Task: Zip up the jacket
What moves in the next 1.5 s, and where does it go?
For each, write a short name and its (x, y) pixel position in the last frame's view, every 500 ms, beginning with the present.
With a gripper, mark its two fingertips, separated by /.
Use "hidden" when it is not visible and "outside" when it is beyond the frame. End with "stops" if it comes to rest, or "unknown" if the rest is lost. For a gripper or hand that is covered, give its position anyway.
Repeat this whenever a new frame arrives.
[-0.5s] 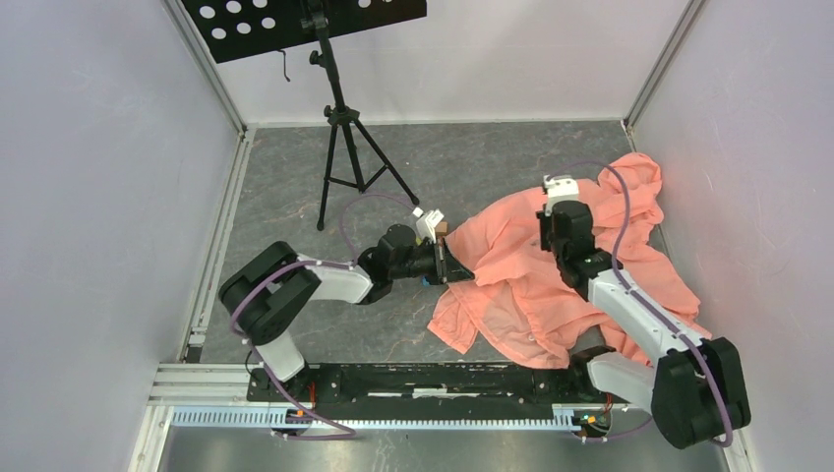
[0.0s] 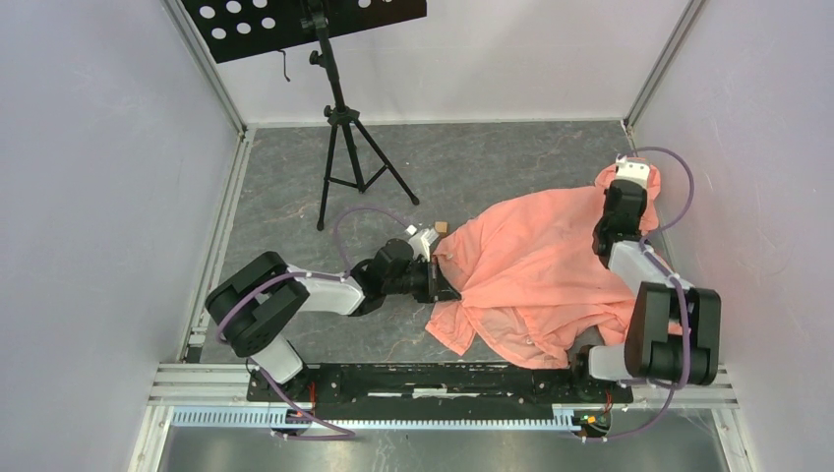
robot's left gripper: (459, 296)/(459, 296) (451, 301)/(451, 301) (434, 297)/(458, 297) (379, 233)/(403, 245)
robot's right gripper: (631, 213)/(631, 213) (668, 180)/(668, 180) (595, 158)/(635, 161) (572, 197)/(618, 195)

